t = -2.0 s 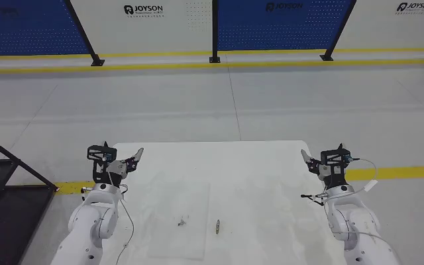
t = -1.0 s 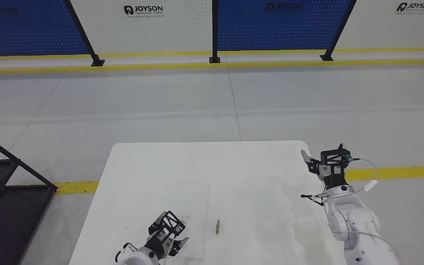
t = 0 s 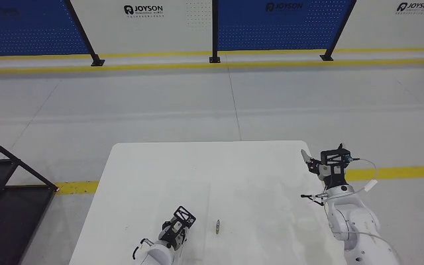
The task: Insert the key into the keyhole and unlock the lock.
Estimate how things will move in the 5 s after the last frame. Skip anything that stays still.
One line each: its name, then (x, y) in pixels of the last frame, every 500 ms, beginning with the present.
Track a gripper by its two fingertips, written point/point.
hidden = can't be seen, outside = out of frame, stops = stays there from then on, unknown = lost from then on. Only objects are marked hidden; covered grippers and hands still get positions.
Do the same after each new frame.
small silver key: hidden hidden hidden hidden (180, 207) (176, 215) (167, 215) (160, 216) stops
robot's left gripper: (175, 216)/(188, 227) (178, 218)/(185, 223) (180, 219)/(181, 220) (179, 217)/(180, 217) (181, 207)/(181, 207) (173, 217)/(174, 218) (168, 214)/(169, 215) (157, 216)/(157, 216) stops
robot's right gripper: (298, 152)/(340, 146) (298, 152)/(340, 146) (298, 152)/(340, 146) (298, 152)/(340, 146) (298, 152)/(340, 146) (297, 152)/(339, 146) (246, 208)/(275, 181) (217, 248)/(237, 211) (205, 248)/(230, 214) (206, 241)/(232, 215) (209, 232)/(222, 220)

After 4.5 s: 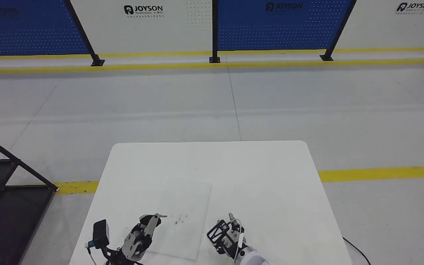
small silver key: (160, 216) (161, 216) (162, 216) (164, 216) (171, 215) (176, 211) (183, 209) (191, 208) (199, 206) (203, 206) (205, 206)
brass padlock: (218, 227) (218, 220) (219, 214) (220, 209) (224, 209) (227, 206) (225, 205) (223, 205) (221, 205) stops
robot's left gripper: (157, 216)/(157, 216) (157, 216)/(157, 216) (157, 216)/(157, 216) (163, 216)/(163, 216) (168, 215)/(168, 215) (170, 211)/(170, 212) (184, 209)/(184, 209) (192, 207)/(192, 207) (195, 206)/(195, 207) (199, 206)/(199, 207) (200, 206)/(200, 206)
robot's right gripper: (206, 241)/(232, 215) (209, 232)/(222, 220) (214, 223)/(215, 223) (217, 207)/(217, 206) (220, 209)/(220, 208) (222, 204)/(223, 203) (218, 204)/(217, 204) stops

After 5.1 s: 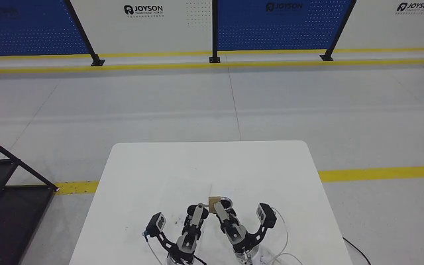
small silver key: (205, 206) (206, 207) (206, 208) (208, 211) (208, 212) (206, 215) (205, 216) (204, 217) (205, 219) stops
brass padlock: (219, 205) (220, 205) (220, 206) (221, 208) (221, 208) (218, 210) (216, 212) (213, 213) stops
robot's left gripper: (201, 206)/(201, 206) (201, 202)/(200, 210) (197, 205)/(197, 210) (198, 212)/(198, 216) (198, 213)/(198, 218) (198, 213)/(198, 219) (199, 216)/(199, 218) (199, 217)/(199, 217) (202, 220)/(202, 220) (202, 224)/(202, 225) (201, 225)/(201, 225)
robot's right gripper: (214, 202)/(214, 201) (215, 202)/(215, 201) (216, 205)/(216, 204) (217, 206)/(217, 205) (217, 207)/(217, 206) (214, 209)/(213, 209) (210, 211)/(210, 210) (207, 213)/(207, 212) stops

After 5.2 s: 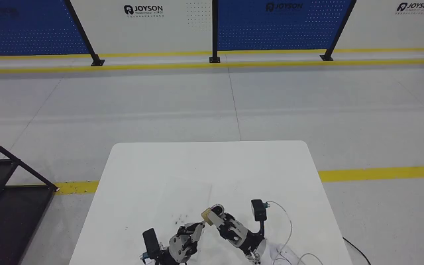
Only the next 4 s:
small silver key: (205, 222) (208, 220) (209, 219) (210, 219) (212, 215) (197, 221) hidden hidden (191, 220)
brass padlock: (211, 214) (215, 211) (217, 211) (218, 210) (220, 205) (201, 211) (188, 214) (193, 211) (193, 212)
robot's left gripper: (202, 224)/(203, 224) (208, 221)/(208, 222) (210, 221)/(210, 221) (210, 221)/(210, 222) (201, 214)/(214, 231) (142, 204)/(171, 238) (126, 205)/(157, 233) (132, 202)/(163, 231) (139, 198)/(169, 227)
robot's right gripper: (206, 213)/(206, 212) (208, 212)/(208, 211) (210, 210)/(210, 210) (210, 210)/(210, 209) (214, 206)/(214, 205) (193, 208)/(193, 208) (177, 217)/(179, 216) (176, 220)/(201, 207) (222, 216)/(249, 194)

